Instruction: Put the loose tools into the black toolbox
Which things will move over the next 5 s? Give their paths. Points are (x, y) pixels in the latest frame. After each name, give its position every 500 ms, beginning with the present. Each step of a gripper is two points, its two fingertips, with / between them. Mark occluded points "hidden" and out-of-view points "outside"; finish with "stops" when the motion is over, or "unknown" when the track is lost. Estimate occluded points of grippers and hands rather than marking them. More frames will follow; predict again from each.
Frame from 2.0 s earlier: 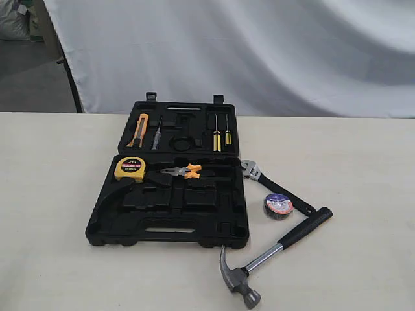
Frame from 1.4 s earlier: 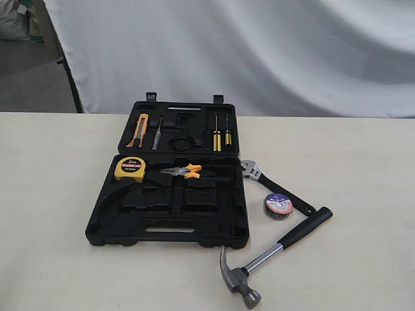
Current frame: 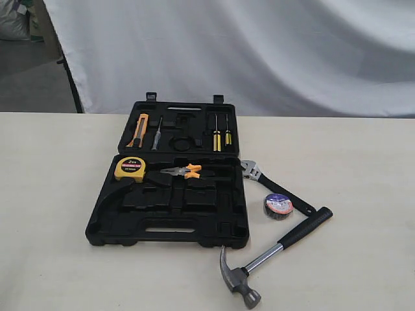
roll of black electrical tape: (278, 206) (278, 206) (278, 206) (278, 206) hidden (278, 206) (278, 206) (278, 195) hidden hidden hidden
robot's right gripper: outside outside outside (342, 212)/(342, 212) (263, 202)/(299, 198) (255, 205)/(287, 199) (261, 198)/(293, 194) (263, 206)/(290, 202) (221, 140)/(249, 138) (173, 131)/(198, 126) (166, 140)/(190, 136)

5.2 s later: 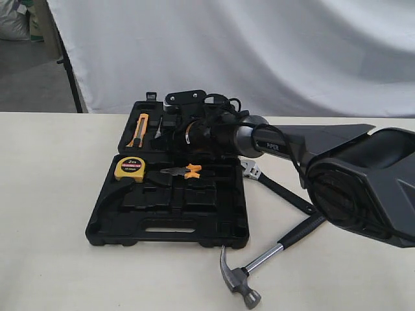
robot's right gripper: (167, 143)/(190, 139) (167, 143)/(190, 137) (165, 142)/(188, 136) (161, 143)/(184, 138) (167, 136)/(191, 131) (167, 135)/(191, 131) (154, 140)/(191, 131) (161, 139)/(196, 131) (196, 116)/(196, 116) (288, 133)/(288, 133) (287, 205)/(287, 205)

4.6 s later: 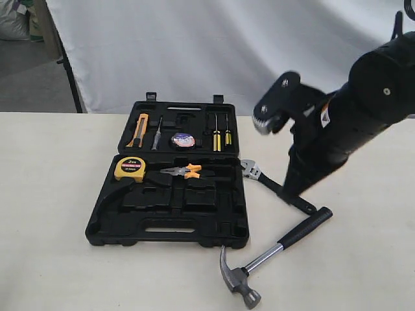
adjustable wrench with black handle: (277, 187) (277, 187) (277, 187) (277, 187) (277, 187) (277, 187) (275, 187) (274, 188) (306, 198) (324, 204) (335, 206)
claw hammer with black grip: (272, 255) (272, 255) (272, 255) (272, 255) (272, 255) (272, 255) (272, 255) (272, 255) (287, 260) (290, 263) (292, 264)
robot's right gripper: (293, 161)/(293, 161) (280, 207)/(280, 207) (274, 166)/(275, 165) (267, 184)/(288, 169) (260, 157)/(272, 153) (246, 162)/(267, 154) (244, 174)/(266, 166) (255, 180)/(263, 176) (291, 192)/(296, 187) (305, 197)/(307, 196) (303, 212)/(324, 190)

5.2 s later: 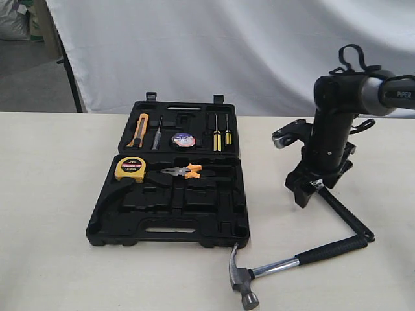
adjustable wrench with black handle: (337, 206) (337, 206) (318, 210) (304, 214) (309, 220) (310, 220) (311, 219) (313, 218) (314, 216) stops
robot's right gripper: (302, 201)/(327, 183) (298, 174)/(330, 171) (296, 182)/(316, 178) (262, 214)/(271, 198) (269, 225)/(280, 204) (268, 226)/(280, 206) (265, 225)/(277, 206) (261, 223)/(274, 204) (261, 204)/(273, 186) (260, 198)/(275, 183) (266, 208)/(283, 192)

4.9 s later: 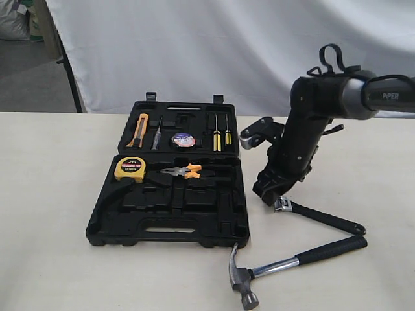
adjustable wrench with black handle: (314, 214) (314, 214) (313, 201) (228, 197) (197, 194) (187, 192) (184, 191) (181, 190) stops
robot's right gripper: (265, 199)/(282, 184) (270, 205)/(283, 193) (270, 186)/(283, 173) (196, 189)/(208, 172) (151, 190)/(164, 174) (142, 178)/(142, 178) (151, 161)/(151, 161) (165, 183)/(165, 183) (153, 187)/(153, 187) (150, 181)/(150, 181) (135, 194)/(135, 194)

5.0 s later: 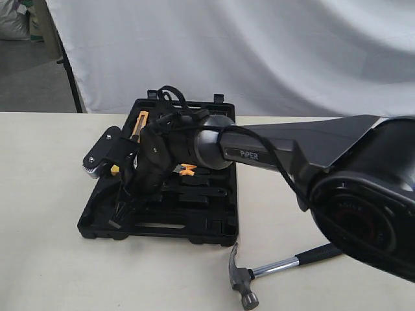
adjustable wrench with black handle: (178, 189) (180, 193) (182, 199) (183, 209) (182, 218) stops
claw hammer with black grip: (292, 264) (294, 267) (297, 272) (302, 281) (305, 286) (305, 286) (305, 286) (306, 287) (326, 305) (350, 308) (342, 274)
open black toolbox: (166, 173) (167, 177) (169, 182) (170, 192) (170, 199) stops
robot's right gripper: (133, 194)/(133, 194) (135, 159)/(135, 159) (175, 213)/(175, 213) (191, 243)/(191, 243) (225, 202)/(225, 202) outside/(295, 249) outside/(282, 251) outside/(283, 291) outside/(287, 305) outside (302, 282)/(298, 268)

